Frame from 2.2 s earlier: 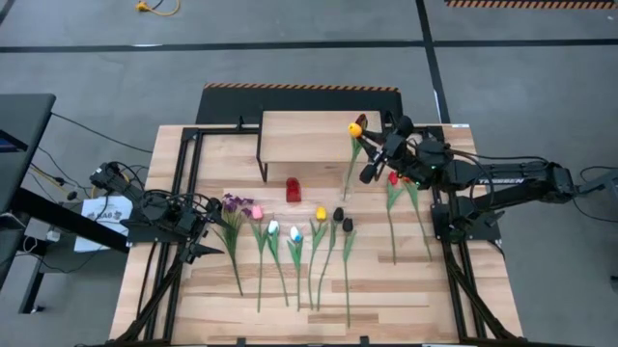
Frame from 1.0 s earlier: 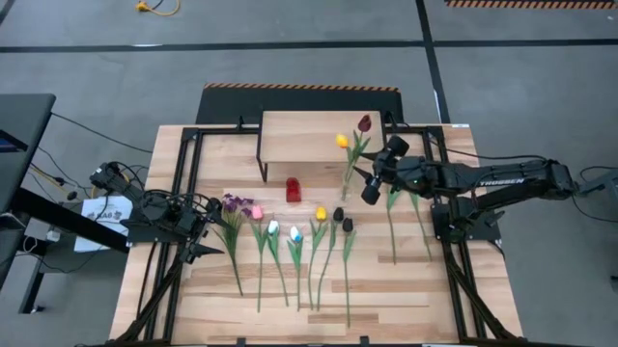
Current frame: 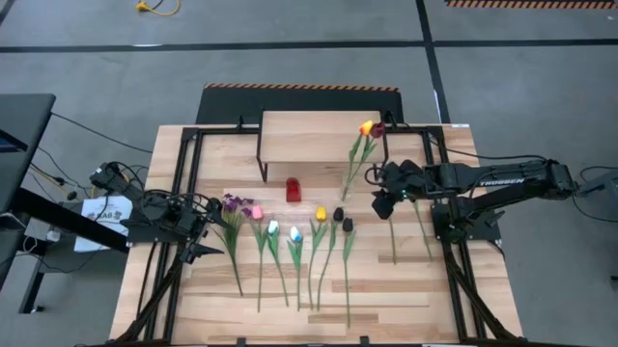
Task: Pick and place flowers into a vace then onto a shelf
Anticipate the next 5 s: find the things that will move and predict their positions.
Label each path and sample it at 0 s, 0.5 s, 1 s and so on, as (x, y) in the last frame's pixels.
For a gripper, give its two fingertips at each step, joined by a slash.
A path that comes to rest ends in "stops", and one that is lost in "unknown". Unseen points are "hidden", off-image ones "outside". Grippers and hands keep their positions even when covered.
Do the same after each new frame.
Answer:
robot's right gripper: (374, 193)/(379, 185) (393, 192)/(399, 187) (395, 195)/(403, 192) (389, 193)/(396, 191) (390, 194)/(397, 192) (390, 197)/(397, 194) (389, 197)/(396, 195) (390, 197)/(393, 196) (390, 198)/(391, 198) (388, 203)/(389, 202) (386, 207)/(387, 207)

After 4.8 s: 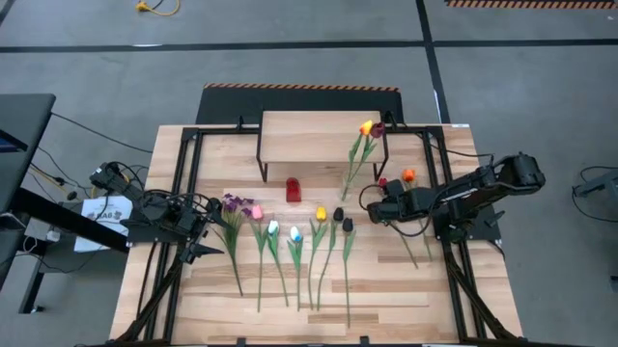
red tulip: (394, 213) (388, 227) (387, 235) (389, 235) (381, 237) (368, 240) (349, 232) (331, 217) (328, 203) (337, 189) (357, 172)
robot's right gripper: (387, 205)/(388, 205) (380, 215)/(381, 215) (377, 222)/(378, 222) (377, 222)/(377, 222) (376, 225)/(377, 224) (360, 230)/(361, 229) (334, 224)/(334, 223) (319, 210)/(319, 210) (313, 201)/(313, 201) (331, 179)/(331, 178) (350, 166)/(350, 165)

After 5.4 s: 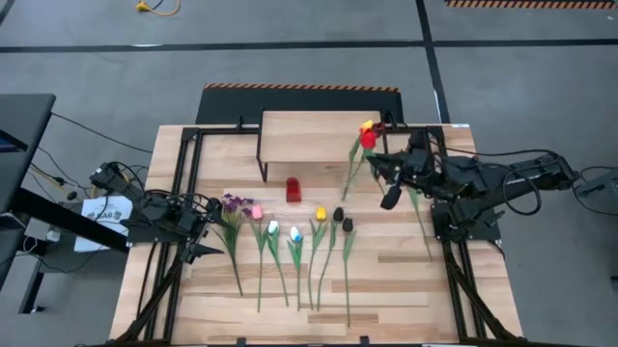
red tulip: (373, 159) (380, 161) (386, 148) (379, 139) (374, 139) (368, 143) (365, 146) (361, 150) (358, 154) (354, 160) (351, 165)
robot's right gripper: (368, 156)/(368, 155) (378, 155)/(378, 155) (386, 142)/(386, 141) (378, 133)/(379, 132) (374, 133)/(374, 133) (367, 136)/(368, 136) (365, 137)/(366, 137) (361, 141)/(362, 140) (355, 147)/(357, 145) (351, 154)/(353, 151) (349, 160)/(351, 157)

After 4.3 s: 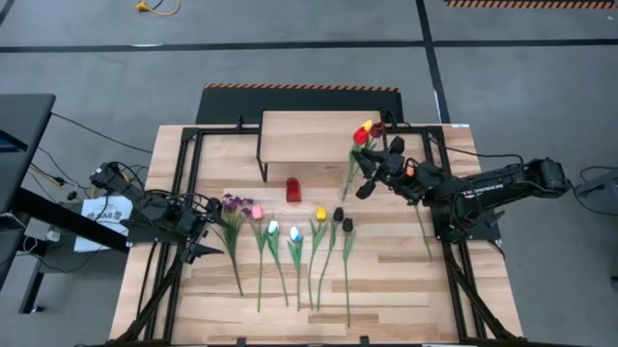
red tulip: (355, 157) (352, 164) (351, 165) (351, 166) (350, 166) (350, 167) (351, 169) (351, 170) (349, 171) stops
robot's right gripper: (352, 151)/(355, 148) (349, 158)/(351, 155) (349, 160)/(350, 157) (348, 162)/(350, 159) (348, 162)/(350, 159) (346, 166)/(351, 157) (345, 174)/(350, 164) (354, 177)/(358, 168) (363, 185)/(367, 178) (378, 195)/(382, 188) (397, 196)/(403, 191)

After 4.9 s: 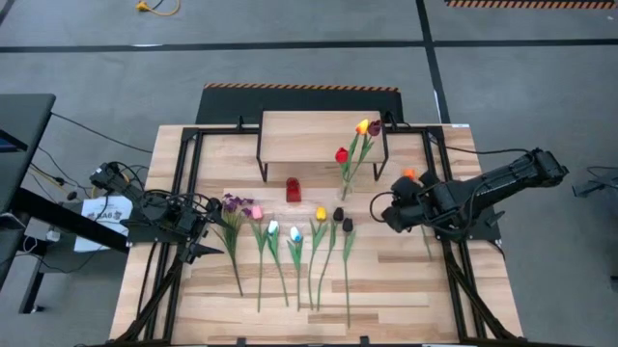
robot's right gripper: (394, 197)/(400, 191) (404, 195)/(411, 192) (404, 198)/(411, 195) (404, 199)/(411, 196) (405, 202)/(411, 199) (409, 198)/(416, 195) (407, 197)/(414, 194) (414, 198)/(421, 196) (414, 201)/(420, 198) (413, 200)/(414, 200) (413, 201)/(413, 201)

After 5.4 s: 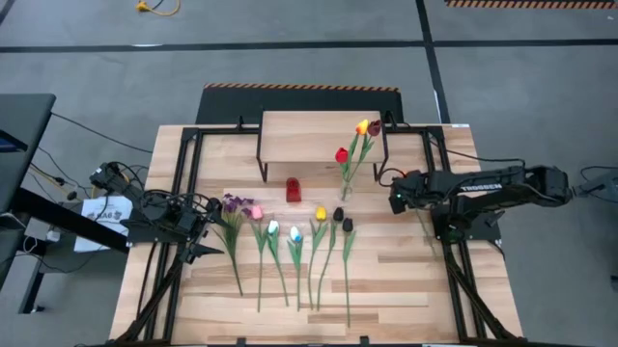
orange tulip: (414, 205) (392, 221) (390, 238) (372, 232) (354, 226) (347, 216) (369, 181) (381, 154) (376, 146) (372, 146) (368, 149)
robot's right gripper: (411, 203)/(411, 203) (387, 215)/(387, 214) (385, 234)/(385, 233) (368, 242)/(368, 242) (346, 230)/(346, 229) (345, 215)/(345, 215) (366, 184)/(366, 184) (378, 154)/(378, 153) (375, 145)/(375, 144) (370, 145)/(370, 144) (368, 146)/(368, 145)

